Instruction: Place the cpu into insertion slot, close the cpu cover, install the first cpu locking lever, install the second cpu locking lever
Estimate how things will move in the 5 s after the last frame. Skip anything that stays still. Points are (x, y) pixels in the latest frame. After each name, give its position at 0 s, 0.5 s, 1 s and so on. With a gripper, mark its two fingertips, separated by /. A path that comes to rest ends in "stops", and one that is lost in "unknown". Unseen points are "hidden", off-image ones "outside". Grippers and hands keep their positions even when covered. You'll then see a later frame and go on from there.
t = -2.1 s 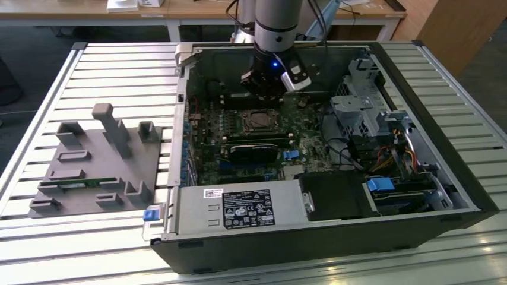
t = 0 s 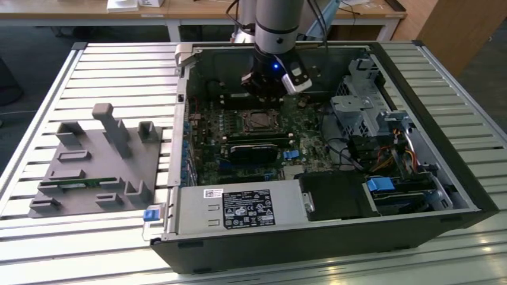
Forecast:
gripper: (266, 111)/(266, 111) (266, 111)/(266, 111) (266, 113)/(266, 113) (267, 113)/(266, 113) (267, 110)/(267, 110) (267, 108)/(267, 108) (268, 111)/(268, 111) (269, 115)/(269, 115) (269, 115)/(268, 115) (269, 116)/(269, 116) (270, 121)/(270, 121)

